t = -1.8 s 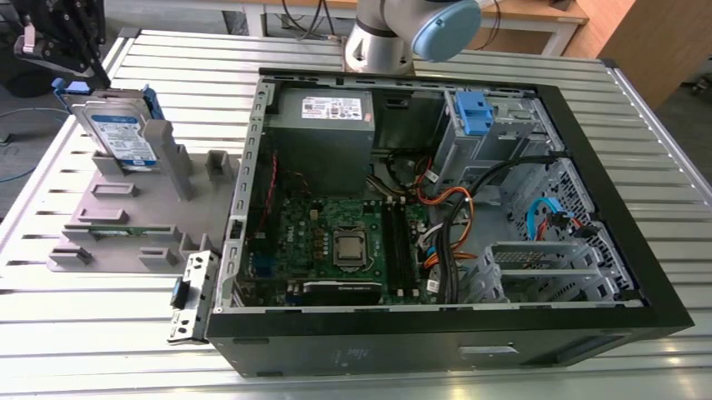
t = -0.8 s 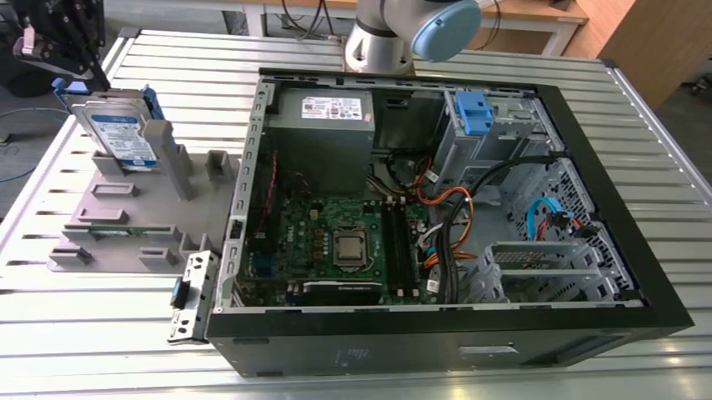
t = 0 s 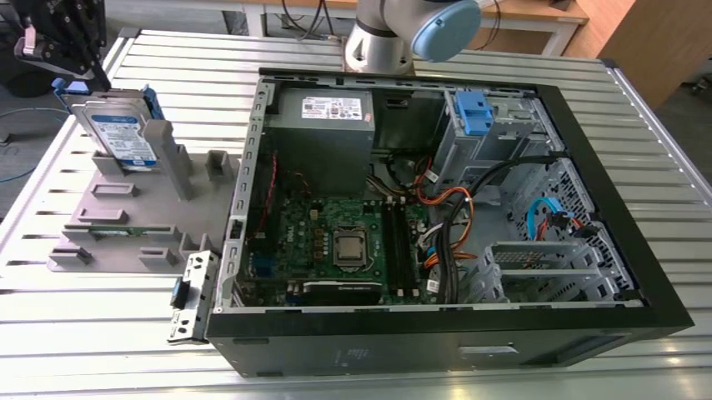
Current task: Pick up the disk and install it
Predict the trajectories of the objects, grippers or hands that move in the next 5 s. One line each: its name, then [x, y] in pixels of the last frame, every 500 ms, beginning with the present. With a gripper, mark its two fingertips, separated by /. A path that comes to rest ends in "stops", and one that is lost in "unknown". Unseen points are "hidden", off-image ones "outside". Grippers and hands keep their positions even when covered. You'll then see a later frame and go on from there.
gripper: [102, 90]/[101, 90] [102, 90]/[101, 90] [102, 89]/[101, 91] [106, 85]/[98, 96] [109, 78]/[93, 100] [110, 77]/[92, 102] [111, 79]/[93, 105] [112, 82]/[95, 107] [112, 83]/[95, 108] stops

